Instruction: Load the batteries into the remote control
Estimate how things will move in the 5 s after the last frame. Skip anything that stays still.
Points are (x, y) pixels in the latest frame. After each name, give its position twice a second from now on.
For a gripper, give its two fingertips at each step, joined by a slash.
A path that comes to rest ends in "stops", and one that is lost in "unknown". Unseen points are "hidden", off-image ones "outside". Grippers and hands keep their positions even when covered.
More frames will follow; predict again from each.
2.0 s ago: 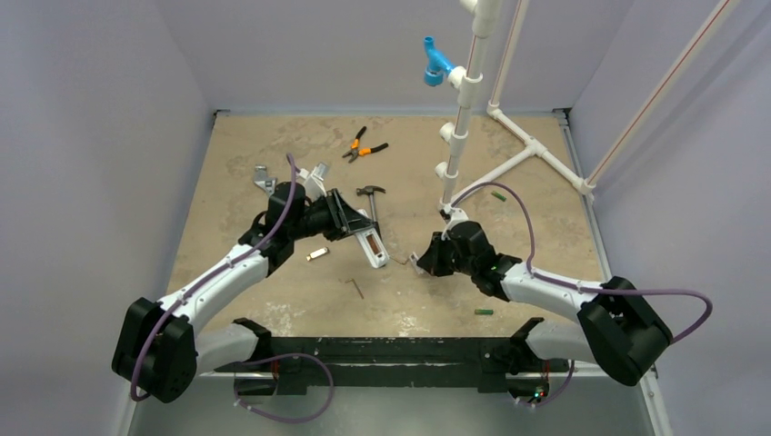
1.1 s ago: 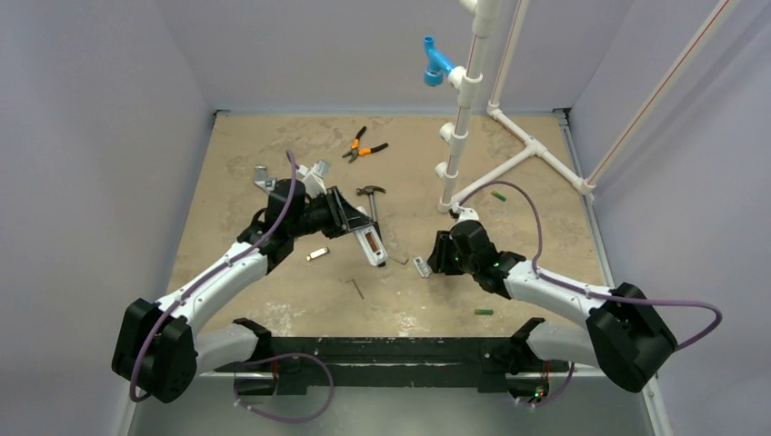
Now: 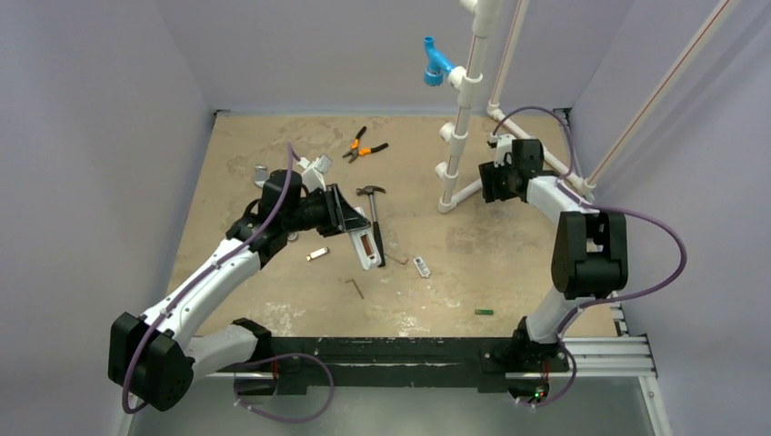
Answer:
white remote control: (363, 240) (363, 240) (363, 240) (363, 240) (363, 240) (363, 239) (364, 236) (365, 232) (367, 222) (370, 222) (373, 225)
green battery: hidden hidden hidden hidden hidden hidden hidden (443, 234) (431, 265) (425, 260) (428, 240)
robot's left gripper: (364, 224)/(369, 222) (364, 224)/(369, 223) (364, 224)/(369, 223) (365, 224)/(369, 223) (365, 224)/(369, 223) (365, 224)/(369, 223) (365, 221)/(369, 219) (368, 215)/(372, 214) (369, 206)/(373, 206) (370, 206)/(372, 209) (378, 209)/(376, 214)
robot's right gripper: (485, 195)/(504, 190) (498, 195)/(514, 191) (496, 198)/(509, 194) (498, 199)/(506, 197) (495, 197)/(502, 195) (495, 200)/(497, 200) (494, 205)/(496, 206) (440, 251)/(441, 248) (433, 276)/(432, 272) (429, 267)/(429, 263) (431, 246)/(432, 242)

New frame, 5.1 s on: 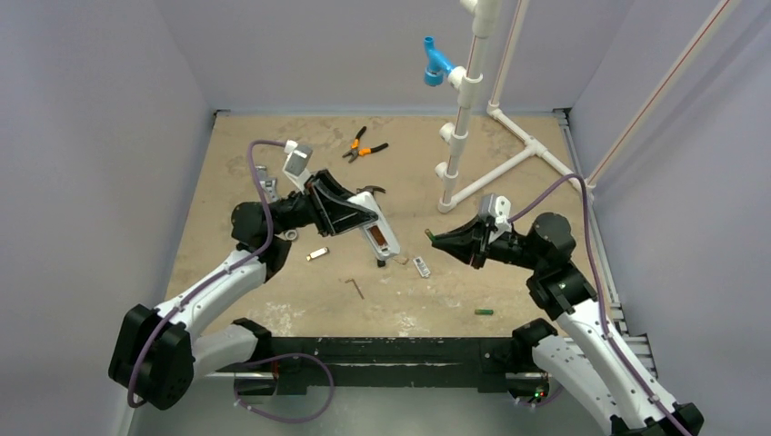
green battery: (429, 234) (438, 216) (429, 212) (400, 221) (392, 231) (387, 234) (384, 234) (383, 234) (383, 233) (383, 232) hidden
robot's right gripper: (433, 241)/(434, 237) (446, 215)/(448, 213) (434, 216)/(436, 215) (400, 229)/(402, 227) (398, 238)/(400, 236) (394, 242)/(397, 239) (391, 243)/(393, 241) (390, 244)/(392, 242) (389, 244)/(392, 242) (387, 243)/(390, 240) (383, 244)/(391, 238)

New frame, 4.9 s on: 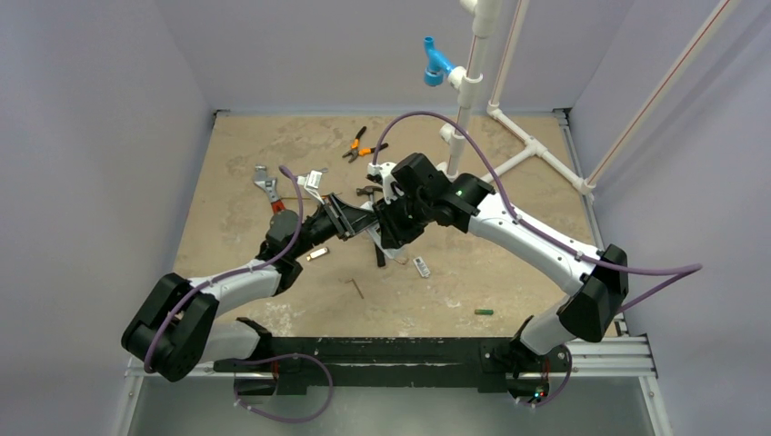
robot's right gripper: (383, 244)/(391, 238) (377, 242)/(392, 231) (378, 239)/(394, 225) (402, 263)/(407, 230) (407, 258)/(404, 235) (399, 252)/(396, 235) (396, 249)/(394, 236) (395, 248)/(394, 237) stops

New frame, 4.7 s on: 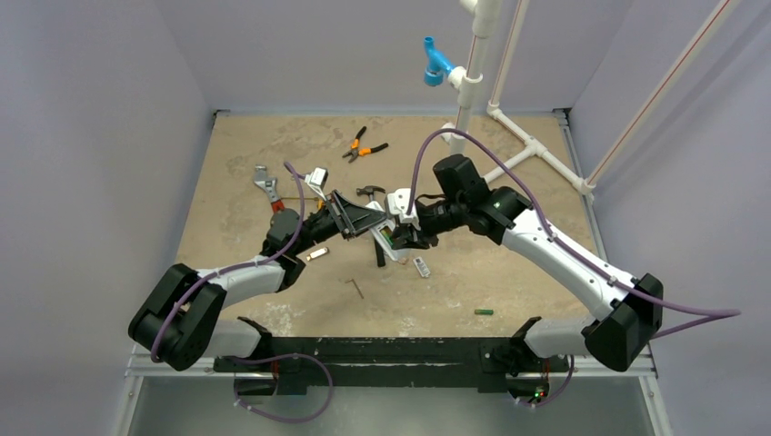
white remote control: (385, 231) (384, 232) (382, 232) (381, 231) (379, 230) (378, 230) (377, 230) (371, 225) (364, 220) (360, 217) (357, 215)
green battery: (390, 237) (389, 238) (387, 238) (385, 238) (383, 237) (382, 237) (381, 237) (374, 232) (367, 226) (364, 223) (361, 220)
robot's left gripper: (386, 215)/(387, 214) (385, 215)/(386, 213) (385, 218)/(386, 216) (385, 217)/(386, 215) (378, 215)/(379, 213) (377, 216)/(378, 214) (376, 216)/(377, 214) (374, 215)/(375, 213) (358, 203)/(359, 201) (358, 203)/(358, 200) (353, 195)/(354, 192)
robot's right gripper: (392, 245)/(391, 237) (391, 244)/(391, 239) (386, 238)/(385, 236) (408, 249)/(408, 238) (453, 272)/(460, 256) (472, 295)/(476, 277) (480, 313)/(482, 295) (482, 314)/(485, 297) (485, 313)/(486, 301) (486, 308)/(486, 305) (465, 304)/(466, 301)

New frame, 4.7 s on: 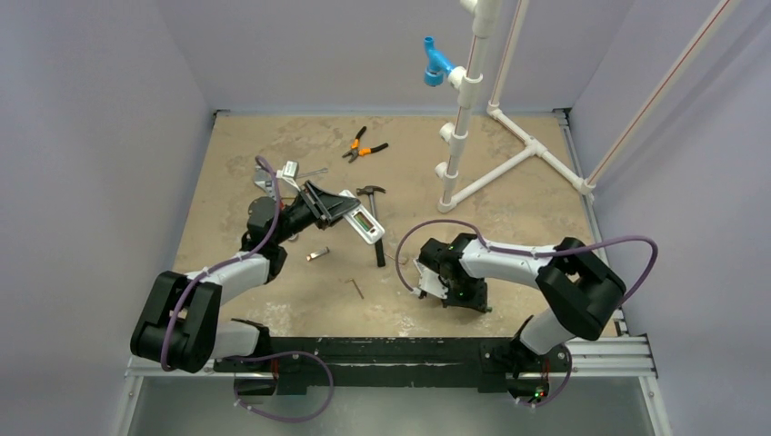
white remote control: (360, 217) (354, 213) (348, 210) stops
green battery: (364, 223) (358, 218) (353, 215) (352, 216) stops
green battery: (483, 310) hidden hidden hidden (436, 295) (436, 295) (436, 295) (436, 295) (436, 295) hidden hidden
robot's left gripper: (357, 202)/(358, 200) (347, 190)/(348, 188) (344, 195)/(346, 193) stops
robot's right gripper: (482, 309)/(483, 306) (449, 296)/(449, 292) (439, 298)/(440, 295) (426, 304)/(431, 278) (422, 254)/(445, 226) (421, 221)/(453, 202) (427, 215)/(458, 200) (425, 246)/(448, 224) (427, 287)/(436, 269) (436, 301)/(441, 285) (438, 299)/(441, 290)

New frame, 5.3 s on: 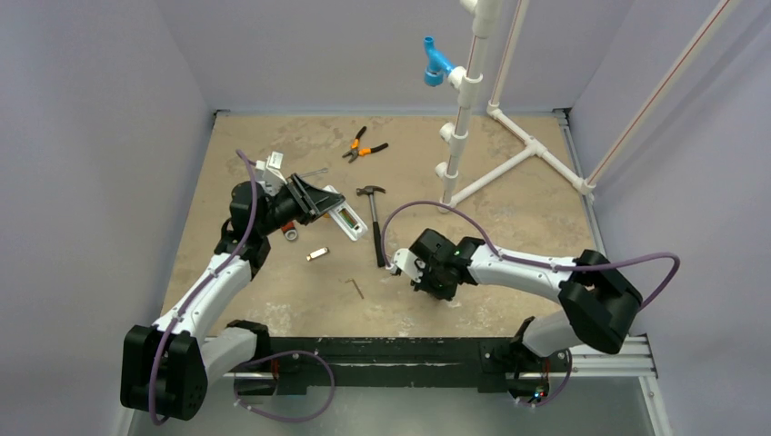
white remote control: (343, 212) (343, 212) (354, 219) (360, 223) (357, 222) (348, 219) stops
green battery: (347, 218) (347, 218) (358, 225) (364, 230) (361, 229) (352, 227) stops
green battery: hidden (408, 253) (406, 254) (405, 254) hidden hidden hidden hidden hidden (425, 283) (425, 284)
robot's left gripper: (340, 199)/(342, 197) (341, 197)/(343, 195) (364, 206)/(366, 208) (367, 209)/(369, 213) (367, 210)/(369, 215) (349, 203)/(353, 205) (345, 204)/(350, 206) stops
robot's right gripper: (438, 295)/(439, 293) (411, 256)/(412, 253) (405, 251)/(406, 248) (405, 255)/(406, 252) (408, 259)/(408, 256) (426, 284)/(426, 281) (435, 292)/(434, 289) (438, 293)/(430, 281) (417, 264)/(420, 254) (419, 263)/(432, 265) (425, 277)/(434, 282)

